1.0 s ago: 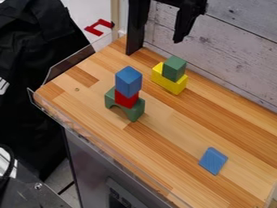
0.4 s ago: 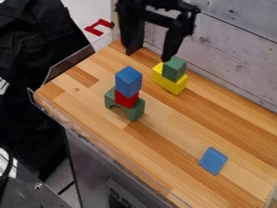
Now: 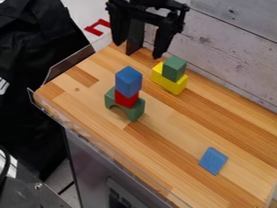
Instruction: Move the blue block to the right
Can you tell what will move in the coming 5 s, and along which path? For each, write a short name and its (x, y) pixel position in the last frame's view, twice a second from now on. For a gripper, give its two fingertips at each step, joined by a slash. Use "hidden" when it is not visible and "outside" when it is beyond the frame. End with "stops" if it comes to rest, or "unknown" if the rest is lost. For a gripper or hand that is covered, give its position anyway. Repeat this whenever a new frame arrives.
blue cube: (129, 81) (129, 81) (129, 81) (129, 81) (129, 81) (128, 81) (128, 71) (130, 44) (157, 32) (175, 39) (176, 44)
black robot gripper: (118, 45)/(156, 58) (109, 58)/(146, 69) (100, 71)/(136, 80) (100, 77)/(135, 86) (105, 83)/(138, 93) (108, 89)/(138, 98) (112, 80)/(137, 86) (114, 53)/(140, 60) (140, 43)/(166, 49) (159, 49)/(183, 56) (160, 53)/(183, 60)

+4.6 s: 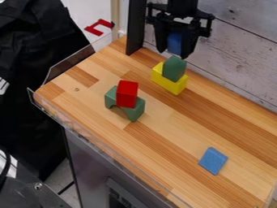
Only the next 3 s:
blue cube: (177, 42) (175, 44) (174, 48) (174, 52) stops
black robot gripper: (161, 52)/(184, 59) (160, 54)/(183, 60) (158, 57)/(181, 64) (157, 61)/(181, 68) (155, 62)/(182, 71) (151, 40)/(182, 50) (147, 19)/(182, 29)

